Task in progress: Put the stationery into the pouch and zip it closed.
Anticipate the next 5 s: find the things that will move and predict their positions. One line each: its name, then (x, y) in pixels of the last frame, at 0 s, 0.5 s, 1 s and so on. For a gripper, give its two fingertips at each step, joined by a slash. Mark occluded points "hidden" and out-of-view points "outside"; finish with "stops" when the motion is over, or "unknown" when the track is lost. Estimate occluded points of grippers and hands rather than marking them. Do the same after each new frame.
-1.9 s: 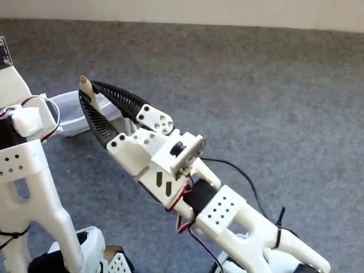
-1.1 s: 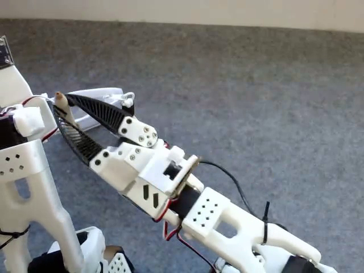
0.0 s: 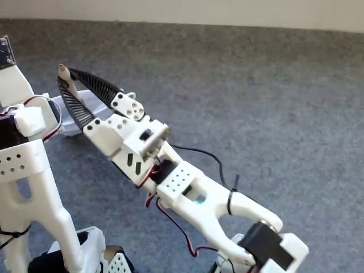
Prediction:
wooden pencil: (75, 92) (79, 104) (83, 114) (84, 113) (84, 113) (84, 113) hidden hidden hidden hidden hidden
right gripper: (59, 77)/(69, 69) (55, 83)/(69, 69) (52, 90)/(65, 77) (73, 92)/(77, 89) (96, 75)/(99, 71) (83, 90)/(87, 87) (93, 94)/(97, 91) (123, 95)/(127, 92) (132, 101)/(137, 97) (149, 114)/(158, 109) (169, 156)/(182, 147)

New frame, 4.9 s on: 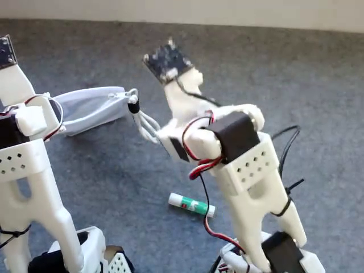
green and white glue stick: (192, 205) (192, 205) (192, 205) hidden hidden hidden hidden (168, 164) (159, 141) (156, 125) (145, 103)
right gripper: (168, 149)/(181, 141) (173, 183)/(189, 171) (177, 204)/(192, 189) (179, 209)/(192, 193) (179, 208)/(189, 196) (177, 201)/(186, 193) (170, 188)/(182, 181) (155, 164)/(171, 156) (146, 139)/(162, 128) (143, 120)/(159, 108) (132, 94)/(151, 83)

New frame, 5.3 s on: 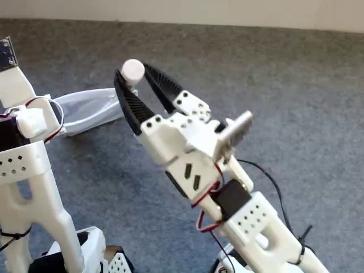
green and white glue stick: (130, 82) (115, 76) (113, 71) (111, 66) (102, 76) (92, 89) (87, 103) (86, 117) stops
right gripper: (117, 71)/(141, 63) (110, 60)/(132, 55) (108, 55)/(131, 53) (107, 50)/(130, 50) (95, 63)/(118, 62) (82, 81)/(102, 77) (74, 93)/(97, 81) (77, 101)/(106, 81) (101, 105)/(131, 84) (120, 111)/(149, 92) (129, 121)/(157, 106)

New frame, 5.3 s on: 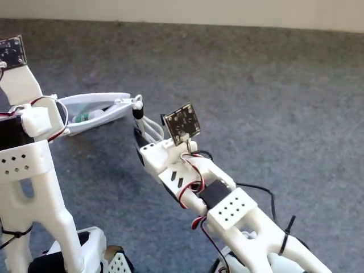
translucent zipper pouch: (90, 113) (90, 113) (90, 113) (91, 114) (91, 114) (91, 113) (90, 112) (90, 111) (90, 112) (91, 114) (104, 120)
green and white glue stick: (88, 117) (88, 117) (88, 117) (88, 118) (88, 118) (87, 117) (86, 117) (86, 115) (86, 116) (89, 119) (101, 118)
left gripper: (52, 118)/(56, 121) (52, 118)/(56, 121) (52, 118)/(56, 121) (53, 119)/(56, 122) (53, 119)/(56, 122) (53, 119)/(56, 122) (52, 119)/(56, 122) (53, 119)/(56, 122) (53, 119)/(56, 122) (53, 119)/(57, 122) (71, 116)/(75, 119)
right gripper: (134, 127)/(162, 114) (131, 122)/(156, 106) (133, 111)/(159, 96) (131, 109)/(151, 97) (126, 113)/(143, 100) (125, 112)/(140, 102) (127, 106)/(137, 106) (126, 105)/(140, 94) (125, 106)/(135, 101) (135, 122)/(144, 114) (142, 166)/(150, 159)

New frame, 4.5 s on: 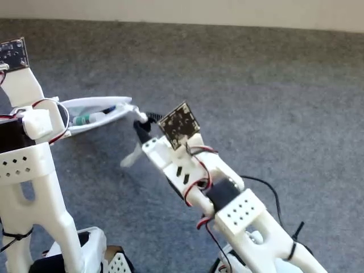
translucent zipper pouch: (91, 114) (104, 120) (131, 128) (168, 139) (185, 141) (192, 132) (197, 120) (197, 119) (197, 119) (198, 119) (200, 115)
green and white glue stick: (89, 119) (101, 118) hidden hidden hidden (185, 128) hidden (193, 114) (194, 114) (194, 114) (193, 111)
light blue pen: (95, 115) hidden hidden hidden hidden hidden hidden (173, 118) (173, 119) (173, 119) (176, 117)
left gripper: (53, 119)/(57, 122) (71, 116)/(75, 119) (105, 120)/(118, 128) (151, 129)/(178, 146) (169, 130)/(201, 152) (164, 125)/(197, 153) (161, 130)/(189, 164) (173, 140)/(195, 177) (185, 140)/(201, 169) (191, 139)/(201, 154) (195, 140)/(198, 144)
right gripper: (135, 122)/(144, 114) (142, 166)/(150, 159) (151, 186)/(159, 179) (162, 189)/(169, 182) (169, 186)/(177, 180) (187, 170)/(196, 163) (201, 158)/(212, 152) (204, 157)/(215, 150) (205, 157)/(216, 151) (205, 158)/(216, 151) (208, 155)/(220, 149)

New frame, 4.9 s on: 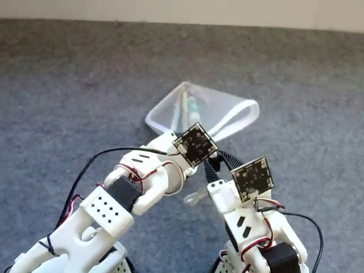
translucent zipper pouch: (200, 115) (199, 114) (198, 113) (198, 113) (198, 113) (198, 114) (198, 114) (197, 114) (194, 115) (190, 116) (185, 116)
wooden pencil: (185, 113) (184, 113) (184, 113) (184, 113) (184, 113) (184, 113) (183, 113) (183, 114) (180, 114) (176, 114) (171, 114)
green and white glue stick: (193, 111) (193, 111) (192, 111) (192, 111) (192, 111) (192, 111) (192, 111) (192, 112) (189, 112) (185, 113) (180, 114)
light blue pen: (176, 117) (175, 118) (175, 118) (175, 118) (175, 118) (175, 118) (174, 118) (174, 119) (171, 119) (166, 119) (161, 118)
left gripper: (195, 139)/(198, 143) (195, 140)/(198, 144) (193, 139)/(197, 143) (194, 139)/(197, 143) (194, 139)/(197, 143) (195, 140)/(198, 144) (193, 139)/(197, 143) (192, 140)/(196, 144) (188, 140)/(191, 144) (181, 139)/(184, 143) (174, 138)/(177, 142)
right gripper: (205, 158)/(217, 151) (220, 146)/(231, 142) (225, 139)/(237, 135) (227, 133)/(239, 129) (230, 126)/(241, 123) (236, 123)/(247, 121) (247, 118)/(258, 115) (253, 115)/(264, 113) (256, 114)/(266, 113) stops

